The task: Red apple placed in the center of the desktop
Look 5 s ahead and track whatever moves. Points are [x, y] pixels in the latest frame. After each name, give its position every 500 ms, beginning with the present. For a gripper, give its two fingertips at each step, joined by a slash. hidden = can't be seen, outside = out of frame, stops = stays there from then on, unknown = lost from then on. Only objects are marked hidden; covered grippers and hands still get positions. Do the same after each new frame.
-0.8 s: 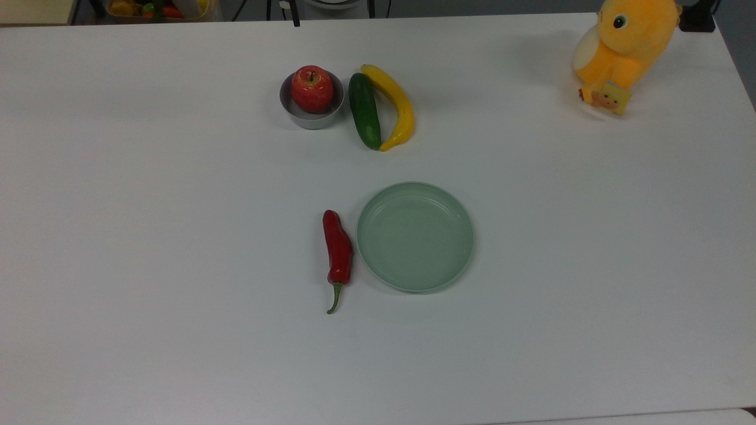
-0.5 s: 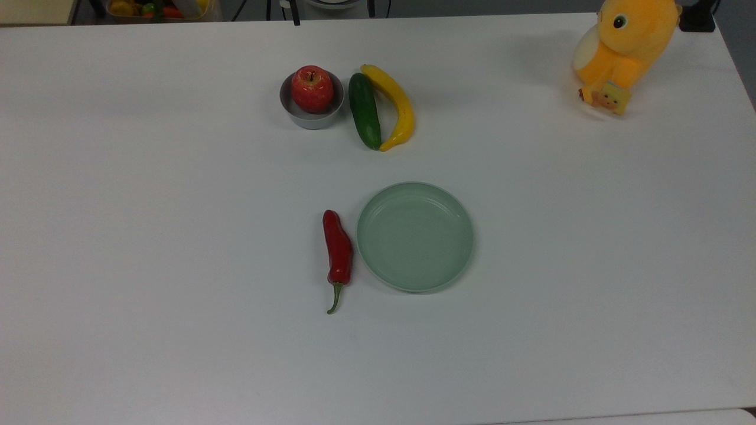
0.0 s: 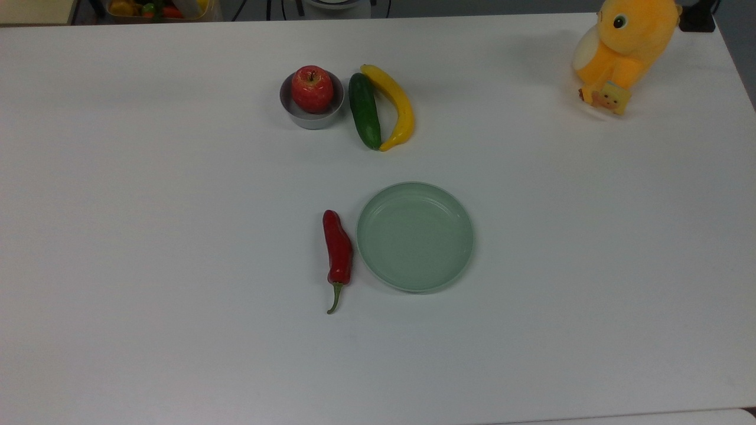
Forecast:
red apple: [312, 89] [312, 89] [312, 89] [312, 89] [312, 89] [314, 90] [310, 88] [311, 58] [313, 27] [283, 60] [260, 129]
black two-finger gripper: [301, 15]/[373, 5] [321, 16]/[358, 2] [318, 27]/[349, 8] [304, 57]/[345, 34] [299, 85]/[340, 62] [299, 97]/[334, 77] [294, 95]/[328, 78] [292, 62]/[330, 47] [291, 29]/[333, 15] [261, 64]/[304, 47] [240, 134]/[279, 116]

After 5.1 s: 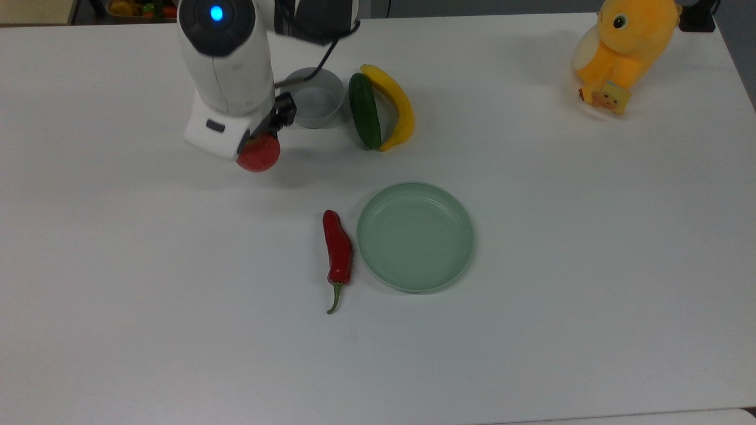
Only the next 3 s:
red apple: [256, 149] [257, 180] stops
black two-finger gripper: [237, 155]/[275, 136] [240, 186]/[275, 167] [236, 190]/[276, 169] [219, 154]/[281, 142] [223, 76]/[299, 78] outside outside

